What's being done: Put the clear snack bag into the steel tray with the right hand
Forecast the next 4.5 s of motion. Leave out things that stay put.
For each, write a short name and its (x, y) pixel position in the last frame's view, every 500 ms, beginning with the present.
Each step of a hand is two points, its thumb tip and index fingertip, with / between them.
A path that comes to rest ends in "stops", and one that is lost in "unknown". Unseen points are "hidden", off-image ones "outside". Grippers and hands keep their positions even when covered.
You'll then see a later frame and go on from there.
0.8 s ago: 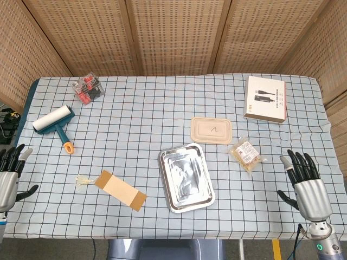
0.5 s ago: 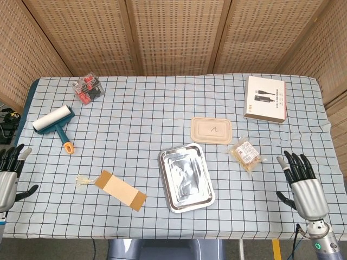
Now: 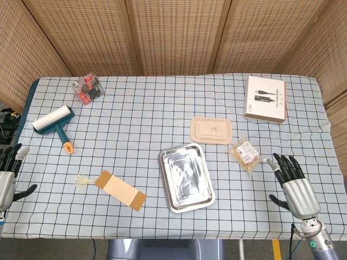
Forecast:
clear snack bag: (247, 154) (247, 154) (247, 154) (247, 154) (245, 158) (236, 165) (209, 174) (184, 182) (180, 183) (181, 183)
left robot hand: (36, 186)/(28, 149) (37, 186)/(30, 149) (38, 186)/(33, 149) (40, 186)/(35, 149) (41, 186)/(36, 149) (41, 187)/(36, 149) (41, 187)/(36, 150) (42, 187)/(38, 150) stops
right robot hand: (271, 196)/(268, 160) (252, 181)/(250, 144) (244, 175)/(244, 139) (238, 168)/(240, 136) (237, 166)/(239, 141) (228, 168)/(231, 150) (205, 178)/(204, 158) (186, 189)/(180, 161) (202, 180)/(194, 145) (246, 175)/(245, 139)

